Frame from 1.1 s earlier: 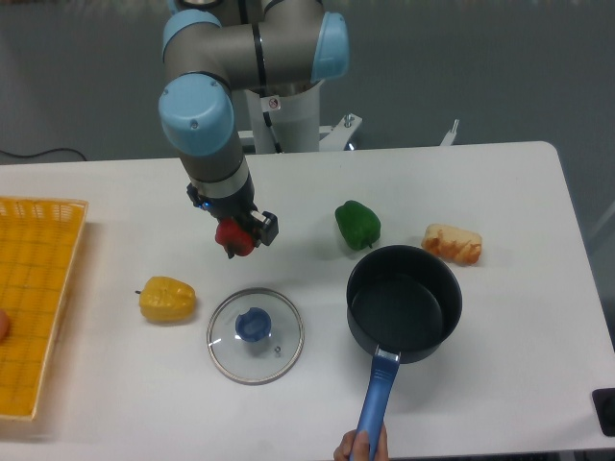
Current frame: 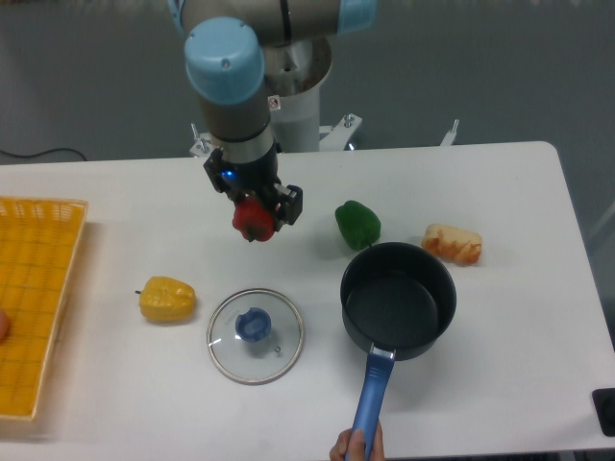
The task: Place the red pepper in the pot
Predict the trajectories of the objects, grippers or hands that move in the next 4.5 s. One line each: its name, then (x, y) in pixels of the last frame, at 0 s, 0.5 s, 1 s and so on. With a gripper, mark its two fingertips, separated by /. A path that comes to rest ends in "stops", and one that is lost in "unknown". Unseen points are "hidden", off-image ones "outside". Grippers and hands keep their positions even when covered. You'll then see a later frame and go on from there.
red pepper: (255, 218) (312, 212) (360, 221) (378, 247) (381, 264) (378, 278) (374, 289) (377, 296) (383, 297) (390, 296)
dark pot with blue handle: (395, 312) (386, 311) stops
gripper: (272, 225)/(252, 216) (324, 218)/(301, 209) (377, 225)/(353, 217) (396, 251)/(371, 244) (399, 272)/(374, 264) (397, 283)/(370, 274) (388, 292)/(361, 282) (396, 295)/(360, 281) (402, 293)/(358, 277) (403, 290)/(350, 271)

